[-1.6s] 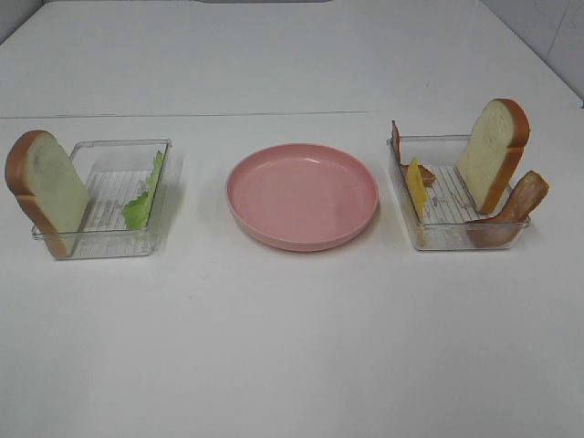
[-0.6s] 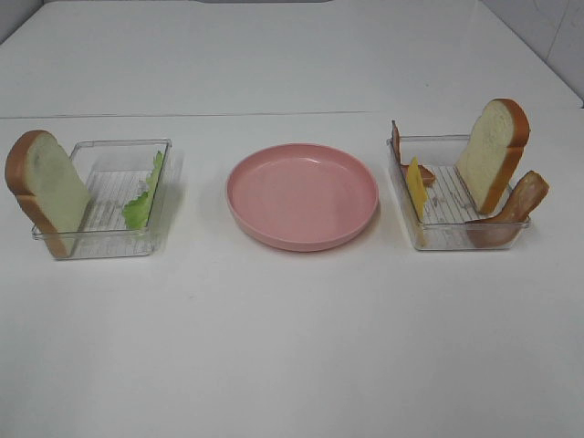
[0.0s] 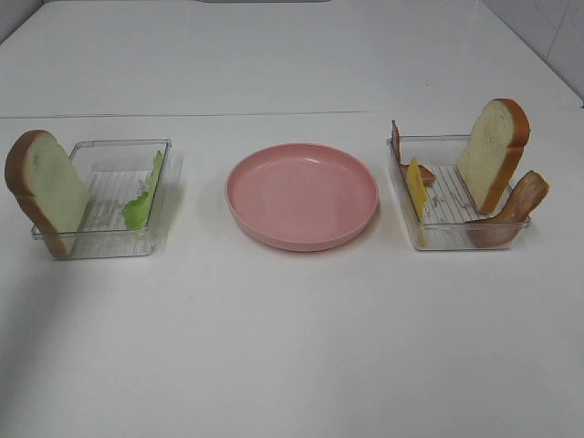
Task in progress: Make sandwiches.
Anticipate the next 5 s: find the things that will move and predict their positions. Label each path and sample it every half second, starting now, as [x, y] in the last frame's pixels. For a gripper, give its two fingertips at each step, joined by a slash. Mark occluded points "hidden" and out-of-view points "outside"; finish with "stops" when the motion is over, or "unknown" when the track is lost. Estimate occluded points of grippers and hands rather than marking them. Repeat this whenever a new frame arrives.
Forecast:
white bread slice: [47, 193] [47, 193] [47, 193] [47, 193] [47, 193] [38, 180] [38, 128] [73, 67] [206, 71] [310, 153] [316, 177]
left gripper: outside outside outside [9, 188]/[74, 192] [30, 187]/[60, 192] [25, 172]/[38, 178] [21, 116]/[33, 122] [56, 51]/[68, 56] [197, 59]/[210, 61] [300, 144]/[314, 144] [306, 167]/[319, 168]

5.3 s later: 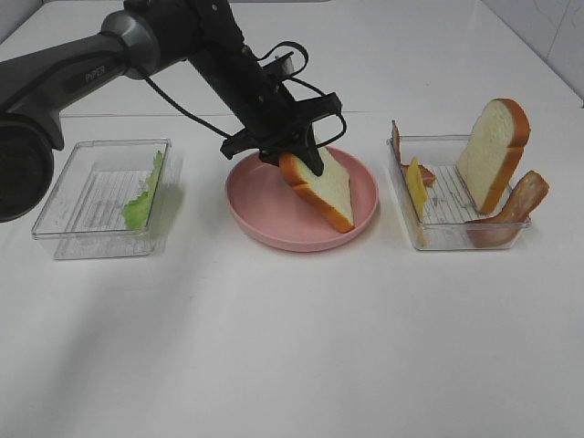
white bread slice: [318, 185] [306, 191] [301, 198] stops
green lettuce leaf: [144, 194] [144, 194] [144, 194] [144, 194] [144, 194] [144, 194] [145, 191] [148, 174] [190, 160] [278, 151] [346, 150]
left gripper: [306, 174]/[319, 176] [254, 170]/[326, 162] [221, 118]/[297, 115] [129, 100]/[214, 116] [109, 164]/[190, 173] [118, 184]/[185, 192] [140, 184]/[167, 188] [145, 164]/[157, 167] [187, 150]/[192, 153] [272, 143]/[277, 145] [339, 145]/[344, 147]

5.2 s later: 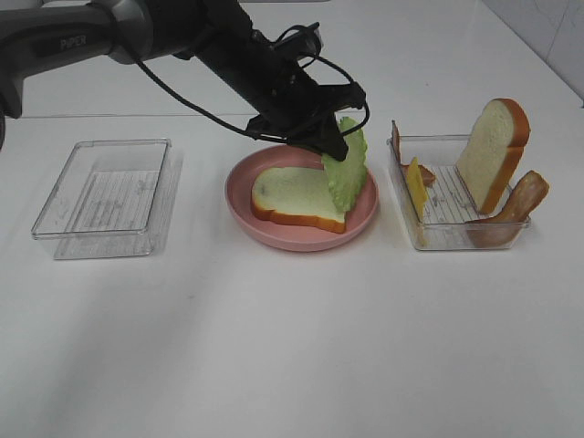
green lettuce leaf: [344, 164] [321, 182] [308, 184] [303, 189] stops
left gripper: [338, 159]/[343, 161] [303, 175]/[308, 177] [288, 177]/[294, 179] [231, 142]/[297, 153] [121, 89]/[195, 106] [0, 47]/[78, 64] outside outside outside outside outside

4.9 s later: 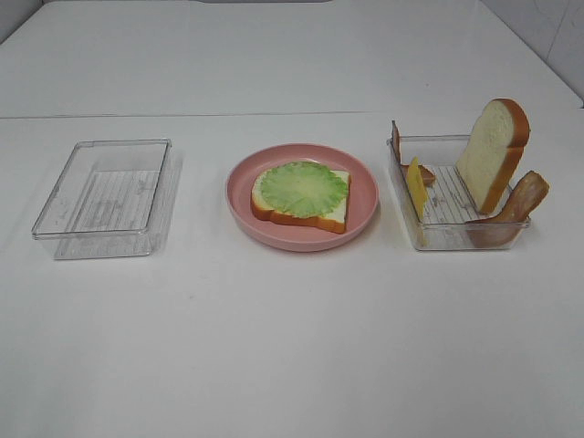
brown bacon strip: [510, 214] [510, 214] [510, 214] [510, 214] [510, 214] [510, 214] [510, 214] [511, 215] [513, 217] [513, 214] [564, 125]
right gripper: outside outside outside outside [545, 152]/[582, 157] [516, 183]/[582, 186] [508, 200]/[567, 210] [523, 203]/[549, 207] [528, 203]/[534, 203] [534, 193]/[539, 193] [578, 86]/[582, 89]

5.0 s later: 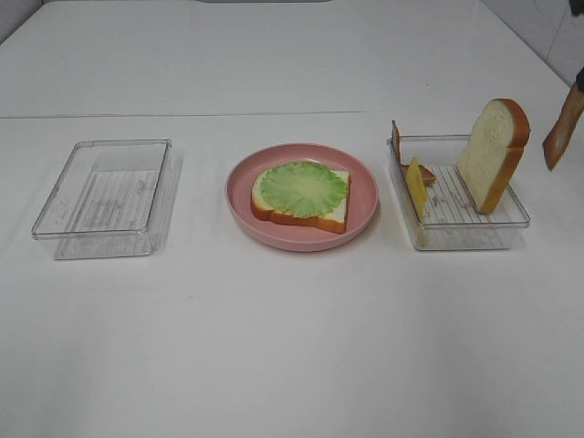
brown bacon strip: [564, 125] [421, 99] [300, 89] [264, 148] [277, 172] [291, 176] [299, 178] [302, 183] stops
right gripper: [578, 86]/[582, 89] [434, 64]/[438, 67] [308, 60]/[313, 62] [257, 124]/[262, 125] [279, 154]/[284, 155] [300, 162]/[315, 161] [296, 166]/[335, 163] [296, 123]/[365, 117] [344, 102]/[420, 97] [361, 113]/[435, 117] [364, 128]/[428, 133]

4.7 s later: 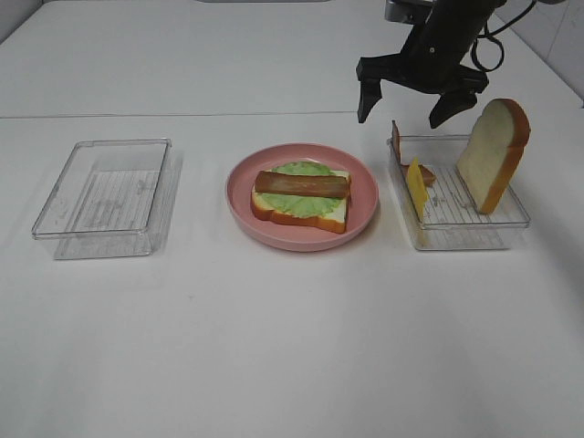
brown bacon strip: [302, 184] [302, 184] [302, 184] [302, 184] [302, 184] [302, 184] [302, 184] [302, 184] [306, 184] [310, 184] [318, 185]
pinkish bacon strip: [408, 159] [408, 159] [408, 159] [408, 159] [409, 160] [380, 128] [339, 85] [243, 133] [262, 151] [289, 166] [303, 171]
right gripper: [360, 123]/[433, 129] [366, 131]/[426, 136] [371, 139]/[419, 143] [379, 143]/[411, 145] [391, 143]/[401, 144] [369, 107]/[374, 107] [335, 57]/[340, 58] [235, 108]/[240, 110] [266, 128]/[271, 130] [307, 146]/[311, 147] [301, 152]/[337, 141]

